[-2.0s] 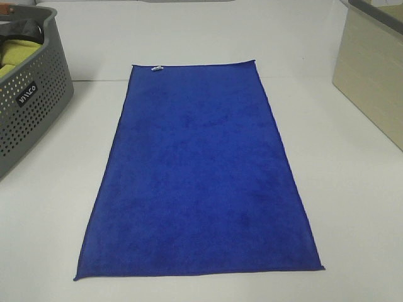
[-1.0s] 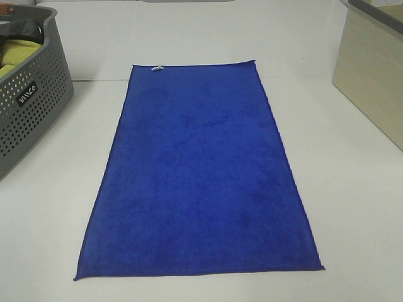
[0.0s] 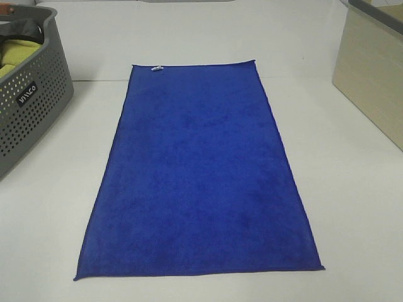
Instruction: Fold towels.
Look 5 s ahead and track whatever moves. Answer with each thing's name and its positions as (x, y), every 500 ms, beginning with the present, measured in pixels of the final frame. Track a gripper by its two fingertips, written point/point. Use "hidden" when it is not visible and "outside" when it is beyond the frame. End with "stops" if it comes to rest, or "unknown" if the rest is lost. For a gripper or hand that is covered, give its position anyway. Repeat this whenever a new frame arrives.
left gripper: outside outside outside outside outside outside outside (86, 214)/(52, 233) (117, 228)/(86, 247) (122, 236)/(97, 251) (110, 248)/(103, 253)
right gripper: outside outside outside outside outside (368, 169)/(402, 187) (345, 190)/(385, 204) (316, 205)/(356, 221) (302, 215)/(338, 234) (275, 234)/(305, 247) (283, 247)/(292, 251)

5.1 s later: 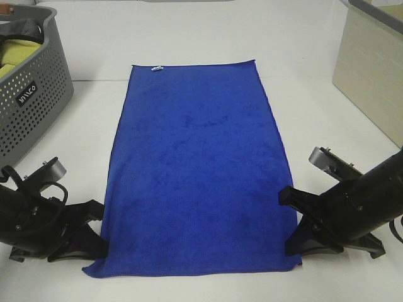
blue towel: (198, 176) (195, 187) (196, 176) (196, 146) (195, 124) (193, 108) (195, 108) (195, 111) stops
left gripper: (108, 250)/(104, 254) (90, 264)/(86, 268) (95, 234)/(92, 239) (113, 152)/(109, 156) (123, 94)/(120, 97) (127, 61)/(124, 64) (134, 62)/(131, 65) (144, 67)/(124, 75) (147, 85)/(122, 96) (136, 105)/(110, 117) (129, 122)/(103, 134)
right gripper: (286, 249)/(291, 251) (303, 264)/(308, 268) (299, 240)/(304, 243) (276, 151)/(280, 154) (261, 94)/(264, 96) (253, 68)/(256, 70) (253, 70)/(257, 73) (243, 67)/(266, 75) (245, 74)/(273, 87) (259, 89)/(287, 102) (263, 118)/(291, 131)

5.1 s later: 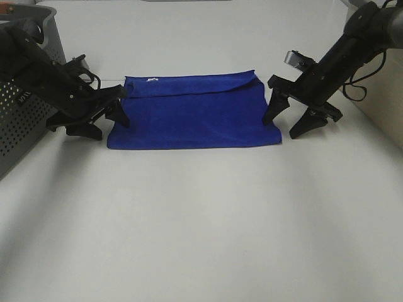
blue towel: (195, 112) (196, 112) (197, 120) (198, 138) (198, 153) (200, 133) (197, 129) (196, 128) (196, 128) (190, 127) (180, 125)
left gripper: (128, 125)/(102, 137) (140, 128)/(117, 134) (131, 141)/(127, 142) (124, 159)/(119, 160) (115, 169)/(110, 170) (123, 121)/(118, 123) (132, 118)/(128, 119) (145, 109)/(119, 118) (141, 110)/(107, 121) (130, 111)/(102, 118) (119, 105)/(103, 109)
right gripper: (263, 122)/(291, 135) (257, 123)/(279, 130) (269, 139)/(274, 139) (281, 158)/(286, 158) (292, 175)/(297, 174) (283, 133)/(287, 133) (272, 123)/(276, 123) (261, 116)/(280, 121) (257, 105)/(291, 117) (259, 102)/(294, 114) (259, 102)/(294, 113)

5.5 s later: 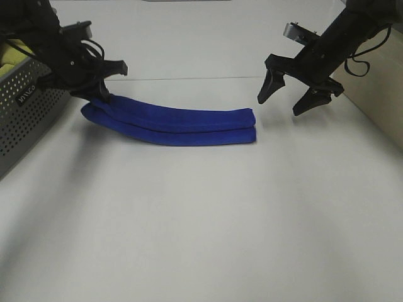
blue towel: (171, 123) (183, 116) (193, 122) (202, 127) (202, 127) (202, 127) (203, 128) (209, 129) stops
left gripper: (109, 99)/(105, 101) (155, 73)/(150, 75) (195, 74)/(179, 85) (216, 68)/(190, 88) (159, 28)/(135, 49) (152, 39)/(126, 57) (152, 43)/(126, 60) (153, 52)/(126, 66) (135, 41)/(104, 51) (98, 3)/(60, 11) outside
right gripper: (259, 101)/(294, 113) (256, 101)/(292, 114) (253, 99)/(288, 115) (239, 94)/(273, 114) (186, 77)/(214, 104) (175, 93)/(199, 119) (208, 95)/(229, 118) (222, 83)/(250, 102) (243, 57)/(277, 75) (293, 43)/(337, 57) (343, 79)/(398, 89)

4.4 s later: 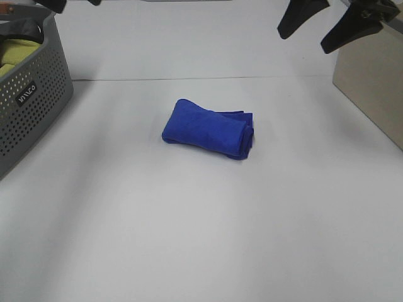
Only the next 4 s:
right gripper: (281, 35)/(323, 49) (339, 77)/(393, 87) outside outside outside outside outside outside outside

